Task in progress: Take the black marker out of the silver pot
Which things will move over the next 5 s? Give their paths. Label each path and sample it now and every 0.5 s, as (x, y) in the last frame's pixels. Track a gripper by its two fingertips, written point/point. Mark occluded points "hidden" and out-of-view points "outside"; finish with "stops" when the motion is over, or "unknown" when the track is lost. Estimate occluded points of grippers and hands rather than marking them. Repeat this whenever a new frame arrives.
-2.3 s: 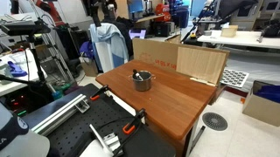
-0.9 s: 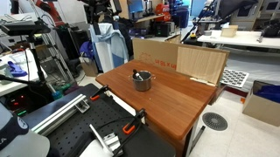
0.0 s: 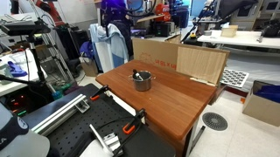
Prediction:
gripper: (130, 36)/(109, 37) (128, 42)/(110, 43) (131, 47)/(114, 48) (131, 47)/(114, 49) (131, 50)/(113, 52) (133, 61)/(116, 62) (138, 63)/(123, 66) (141, 67)/(127, 71) (142, 71)/(129, 75) (141, 71)/(134, 74) (140, 72)/(137, 73)

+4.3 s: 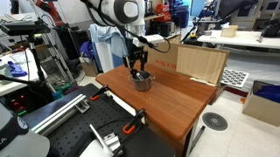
black and white marker: (140, 78) (140, 77) (141, 76) (145, 65) (156, 49) (171, 64) (174, 82) (172, 90) (168, 92) (165, 92) (165, 92)
gripper: (142, 71)/(133, 74) (140, 72)/(137, 73) (140, 71)/(137, 73) (143, 60)/(140, 61) (156, 42)/(152, 43) (177, 56)/(171, 57) (179, 74)/(173, 73) (177, 85)/(172, 84) (172, 89)/(168, 88) (177, 86)/(164, 84) (182, 78)/(164, 76)

